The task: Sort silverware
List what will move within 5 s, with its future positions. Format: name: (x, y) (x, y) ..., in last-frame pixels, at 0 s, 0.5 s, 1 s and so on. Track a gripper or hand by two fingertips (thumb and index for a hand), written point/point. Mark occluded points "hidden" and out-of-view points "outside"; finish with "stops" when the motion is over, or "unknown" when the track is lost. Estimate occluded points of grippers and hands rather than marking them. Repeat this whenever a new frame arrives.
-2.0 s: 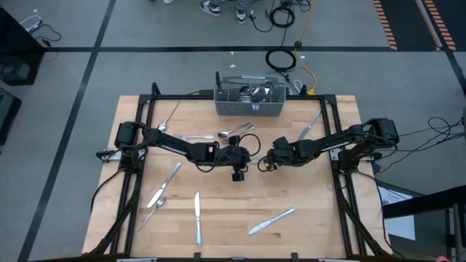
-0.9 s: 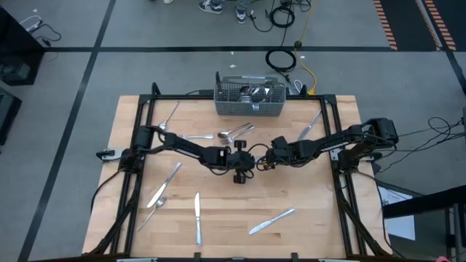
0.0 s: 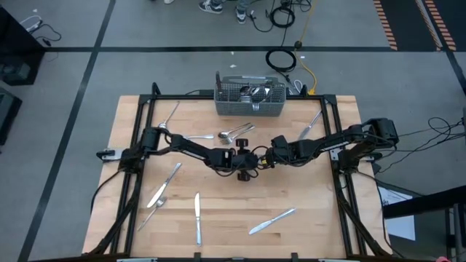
silver table knife: (256, 159) (254, 151) (253, 148) (254, 147) (254, 147) (254, 147) (253, 146) stops
robot's left gripper: (251, 152)/(252, 155) (247, 149)/(247, 149) (246, 147)/(246, 147) (245, 144)/(245, 144) (248, 144)/(248, 145) (250, 142)/(250, 143) (249, 139)/(249, 140) (248, 138)/(249, 139) (243, 138)/(243, 139) (242, 137)/(245, 139) (238, 138)/(244, 140)
robot's right gripper: (271, 155)/(271, 155) (273, 151)/(273, 151) (281, 153)/(281, 153) (282, 154)/(282, 154) (282, 158)/(282, 158) (285, 161)/(285, 161) (285, 158)/(285, 158) stops

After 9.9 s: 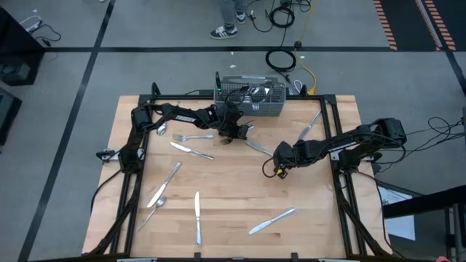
silver table knife: (253, 144) (256, 149) (269, 153) (270, 153) (271, 153) (272, 153) (272, 151) (272, 151) (272, 151) (270, 148) (262, 134)
hand on the right: outside outside outside outside outside (34, 9)/(37, 14) (28, 33)/(28, 40) (57, 45)/(58, 53) (45, 58)/(48, 66) (36, 58)/(41, 65) (36, 41)/(42, 48)
robot's left gripper: (247, 141)/(247, 141) (247, 143)/(247, 143) (252, 140)/(252, 140) (253, 140)/(253, 140) (254, 140)/(254, 140) (254, 140)/(254, 140) (254, 139)/(254, 139) (256, 136)/(256, 136) (258, 125)/(258, 125) (257, 114)/(257, 114) (238, 85)/(238, 85)
robot's right gripper: (283, 159)/(283, 159) (275, 154)/(277, 150) (266, 155)/(269, 148) (264, 152)/(267, 145) (261, 153)/(265, 143) (262, 152)/(265, 146) (264, 149)/(264, 147) (264, 147)/(264, 146) (262, 147)/(263, 146) (261, 145)/(262, 144) (255, 137)/(256, 135)

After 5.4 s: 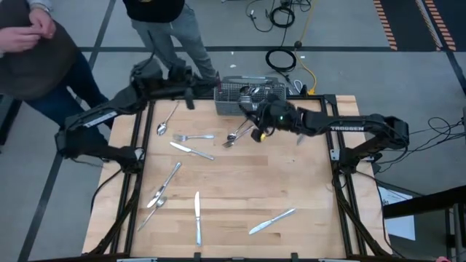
silver table knife: (256, 122) (245, 96) (238, 88) (235, 84) (227, 83) (224, 84) (225, 86) (224, 88) stops
robot's left gripper: (216, 82)/(216, 83) (194, 102)/(194, 103) (187, 125)/(186, 126) (185, 133)/(184, 134) (184, 140)/(183, 141) (182, 146)/(182, 147) stops
robot's right gripper: (246, 114)/(247, 113) (240, 79)/(241, 77) (229, 73)/(230, 72) (229, 75)/(230, 73) (218, 76)/(220, 75) (225, 78)/(227, 77) (225, 79)/(226, 78) (224, 86)/(225, 85) (223, 89)/(224, 88) stops

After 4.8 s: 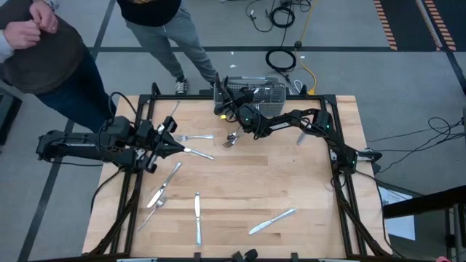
silver table knife: (272, 221) (272, 221) (272, 221) (272, 221) (272, 221) (272, 221) (272, 221) (272, 221) (270, 216) (265, 206) (261, 198)
hand on the left: (34, 22)/(39, 28) (35, 22)/(40, 27) (36, 25)/(42, 32) (42, 31)/(49, 36) (39, 29)/(44, 35) stops
hand on the right: (36, 20)/(42, 28) (36, 21)/(42, 28) (38, 27)/(43, 33) stops
robot's left gripper: (184, 148)/(183, 150) (184, 148)/(183, 149) (181, 138)/(180, 139) (183, 135)/(182, 136) (188, 137)/(188, 138) (192, 139)/(192, 140) stops
robot's right gripper: (223, 92)/(226, 90) (223, 89)/(227, 87) (240, 61)/(246, 57) (287, 122)/(289, 115) (283, 191)/(282, 184) (269, 221)/(269, 221) (264, 226)/(264, 226) (266, 228)/(266, 228) (263, 221)/(263, 221) (257, 207)/(257, 207) (250, 195)/(250, 194)

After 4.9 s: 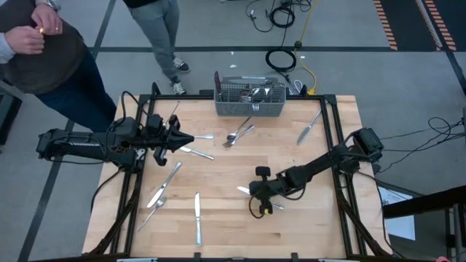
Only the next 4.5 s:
hand on the left: (39, 28)/(43, 34) (36, 28)/(40, 33) (34, 27)/(38, 33) (28, 31)/(32, 36) (15, 41)/(19, 46) (13, 44)/(18, 48) (18, 41)/(23, 45) (18, 42)/(23, 46) (15, 41)/(20, 45) (9, 39)/(15, 43)
hand on the right: (40, 27)/(46, 33) (38, 27)/(44, 33) (37, 27)/(43, 33) (30, 30)/(37, 37) (16, 39)/(24, 45) (14, 40)/(21, 46) (20, 37)/(27, 42) (19, 38)/(26, 44) (17, 37)/(23, 41) (13, 36)/(20, 42)
robot's left gripper: (194, 138)/(193, 139) (194, 137)/(194, 138) (205, 144)/(205, 144) (209, 145)/(208, 146) (209, 145)/(208, 146) (218, 153)/(218, 154) (222, 163)/(223, 165) (224, 169)/(227, 170) (225, 181)/(229, 181) (224, 189)/(228, 188)
robot's right gripper: (251, 195)/(251, 195) (271, 199)/(271, 199) (281, 205)/(281, 205) (282, 208)/(282, 208) stops

